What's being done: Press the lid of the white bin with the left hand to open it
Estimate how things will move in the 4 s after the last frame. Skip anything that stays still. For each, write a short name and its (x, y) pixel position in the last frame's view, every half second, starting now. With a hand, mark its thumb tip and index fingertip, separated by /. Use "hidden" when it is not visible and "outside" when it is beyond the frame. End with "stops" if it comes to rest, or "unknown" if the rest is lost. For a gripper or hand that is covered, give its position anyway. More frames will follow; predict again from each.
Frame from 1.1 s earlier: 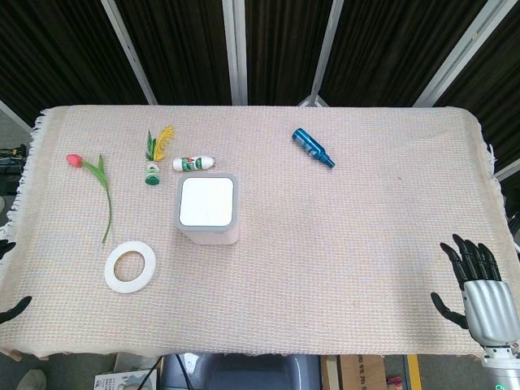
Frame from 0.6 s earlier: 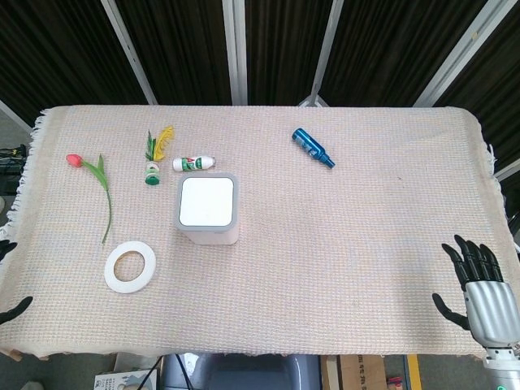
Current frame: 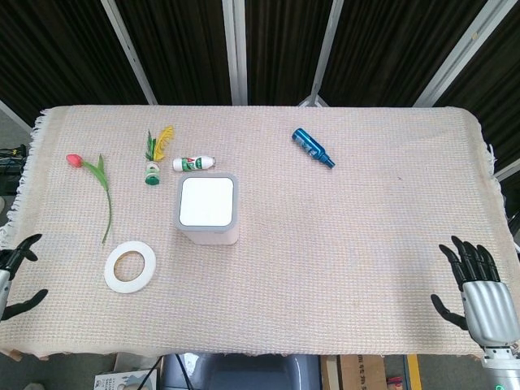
left robot hand: (46, 291)/(41, 236) (110, 250)/(127, 207) (154, 239)/(170, 217) (183, 239)/(200, 216) (190, 239)/(207, 214) (192, 240)/(209, 213) (193, 241)/(210, 211) (140, 251)/(154, 206) (72, 286)/(72, 233)

